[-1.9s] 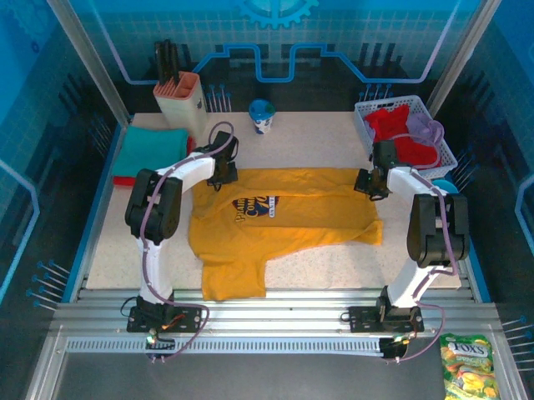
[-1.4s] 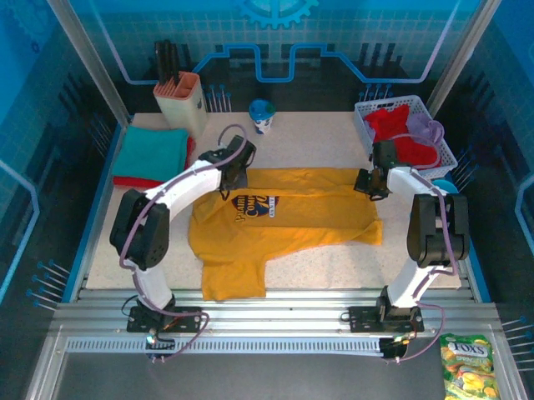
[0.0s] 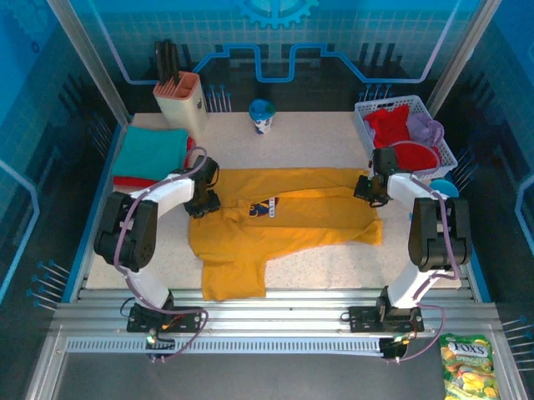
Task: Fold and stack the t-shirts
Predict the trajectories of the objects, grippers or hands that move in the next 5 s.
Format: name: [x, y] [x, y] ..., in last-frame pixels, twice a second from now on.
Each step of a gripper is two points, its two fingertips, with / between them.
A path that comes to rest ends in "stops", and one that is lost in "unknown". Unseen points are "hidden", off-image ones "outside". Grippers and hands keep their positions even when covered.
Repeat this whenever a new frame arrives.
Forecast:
robot's left gripper: [202, 213]/[210, 210] [199, 212]/[208, 209] [203, 211]/[204, 211] [207, 204]/[207, 204] [195, 231]/[201, 231] [175, 209]/[199, 209] [179, 203]/[203, 203] [178, 204]/[202, 204] [182, 206]/[204, 205] [185, 195]/[203, 192] [214, 186]/[228, 184]
robot's right gripper: [362, 194]/[363, 194] [363, 195]/[363, 195] [363, 195]/[363, 195] [363, 194]/[364, 194] [363, 196]/[364, 196] [368, 199]/[373, 201] [358, 192]/[375, 200] [362, 200]/[364, 201] [370, 185]/[372, 185] [364, 202]/[389, 208] [331, 185]/[356, 190]

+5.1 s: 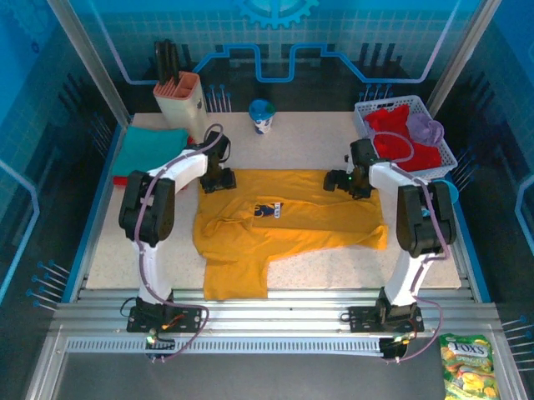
mustard yellow t-shirt: [277, 222] [277, 220] [276, 217] [275, 215] [275, 208] [274, 199] stops
robot's left gripper: [216, 190]/[230, 188] [215, 180]/[228, 177] [215, 168]/[228, 166] [207, 174]/[223, 171] [212, 183]/[227, 180] [211, 171]/[225, 168] [188, 181]/[209, 175] [198, 255]/[214, 249] [203, 274]/[215, 268] [208, 272]/[209, 272] [209, 271]/[209, 271]
robot's right gripper: [329, 187]/[353, 192] [326, 174]/[347, 179] [323, 165]/[344, 171] [331, 173]/[356, 178] [334, 181]/[357, 186] [330, 165]/[353, 170] [344, 172]/[372, 178] [364, 206]/[387, 215] [369, 206]/[390, 216] [367, 205]/[386, 215] [368, 194]/[381, 202]

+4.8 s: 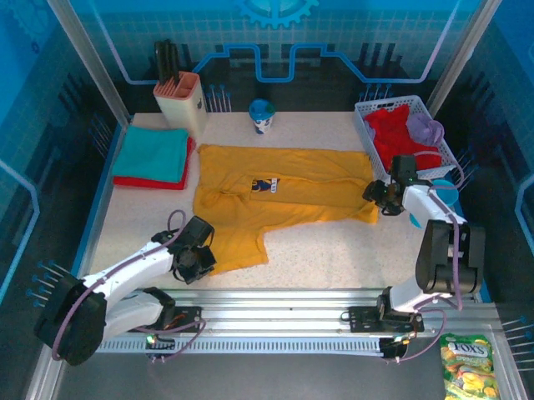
mustard yellow t-shirt: [274, 197] [274, 197] [274, 197] [278, 198] [281, 198] [285, 186] stops
robot's left gripper: [208, 272]/[208, 272] [209, 270]/[209, 270] [209, 269]/[209, 269] [199, 255]/[200, 255] [196, 227]/[197, 226] [198, 176]/[198, 176] [200, 160]/[200, 160] [204, 148]/[205, 147] [199, 153]/[214, 144] [215, 182]/[229, 173] [227, 191]/[236, 184]
robot's right gripper: [368, 196]/[383, 204] [368, 197]/[378, 203] [370, 207]/[374, 209] [379, 210]/[380, 211] [380, 222]/[381, 222] [372, 197]/[373, 197] [370, 182]/[370, 182] [367, 179]/[368, 179] [355, 173]/[374, 179] [342, 173]/[368, 180] [341, 181]/[367, 188]

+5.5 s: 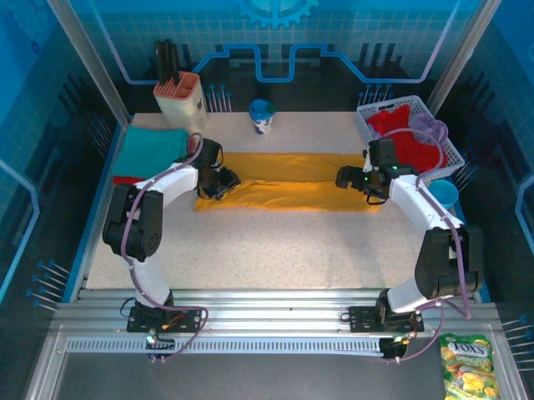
mustard yellow t-shirt: [286, 182] [286, 182] [286, 182] [286, 182] [286, 182] [286, 182] [287, 182] [287, 182] [291, 189] [297, 200] [301, 207]
robot's left gripper: [229, 193]/[237, 186] [233, 192]/[235, 191] [237, 164]/[237, 163] [244, 154]/[244, 154] [254, 151]/[254, 151] [237, 160]/[255, 155] [221, 180]/[238, 171] [226, 178]/[240, 170] [232, 170]/[246, 164] [255, 168]/[270, 164] [262, 167]/[278, 163]
robot's right gripper: [342, 181]/[368, 188] [343, 181]/[369, 188] [346, 181]/[373, 188] [346, 181]/[373, 188] [346, 183]/[372, 191] [347, 186]/[374, 193] [333, 170]/[358, 177] [326, 169]/[348, 177] [328, 183]/[348, 193] [319, 211]/[341, 220] [318, 220]/[343, 229]

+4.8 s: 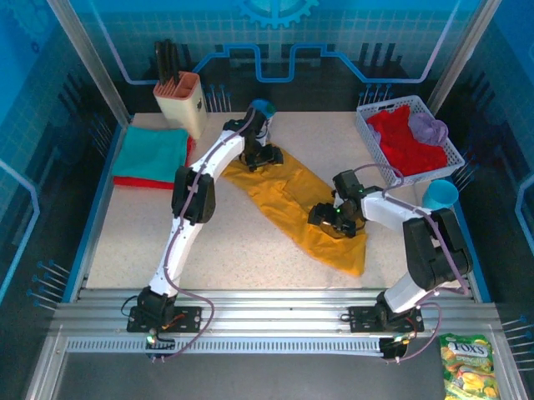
mustard yellow t-shirt: [300, 207] [302, 207] [306, 208] [310, 210] [315, 211] stops
robot's left gripper: [264, 170]/[279, 166] [244, 151]/[262, 146] [232, 191]/[248, 184] [241, 184]/[255, 177] [255, 172]/[269, 167] [272, 161]/[286, 156] [268, 156]/[282, 149] [252, 180]/[267, 173] [273, 245]/[285, 240] [286, 259]/[294, 256] [286, 261]/[290, 260]
robot's right gripper: [313, 223]/[336, 232] [328, 201]/[355, 209] [331, 197]/[358, 204] [309, 196]/[334, 201] [313, 204]/[336, 212] [315, 207]/[338, 218] [307, 200]/[329, 213] [324, 198]/[348, 211] [338, 208]/[362, 222] stops

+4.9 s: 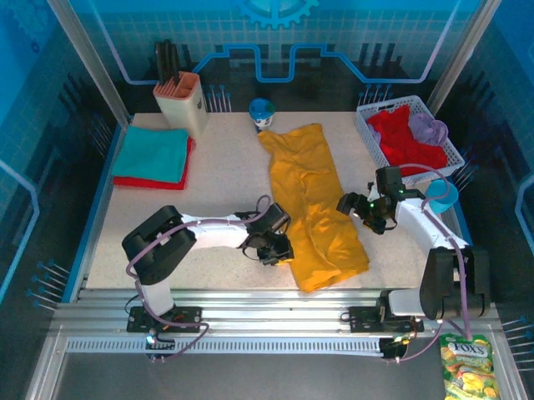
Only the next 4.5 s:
mustard yellow t-shirt: [315, 209] [315, 209] [304, 206] [293, 206] stops
robot's left gripper: [286, 262]/[291, 260] [288, 257]/[289, 257] [272, 240]/[272, 240] [249, 245]/[250, 245] [251, 253]/[262, 249] [266, 239]/[277, 235] [280, 269]/[292, 268] [279, 269]/[294, 270] [235, 272]/[252, 270] [239, 275]/[253, 273]
robot's right gripper: [341, 211]/[363, 224] [341, 211]/[363, 224] [338, 211]/[360, 225] [311, 173]/[333, 183] [306, 174]/[327, 184] [299, 212]/[321, 222] [322, 249]/[336, 256] [323, 273]/[335, 278] [317, 277]/[330, 283] [317, 277]/[329, 283]

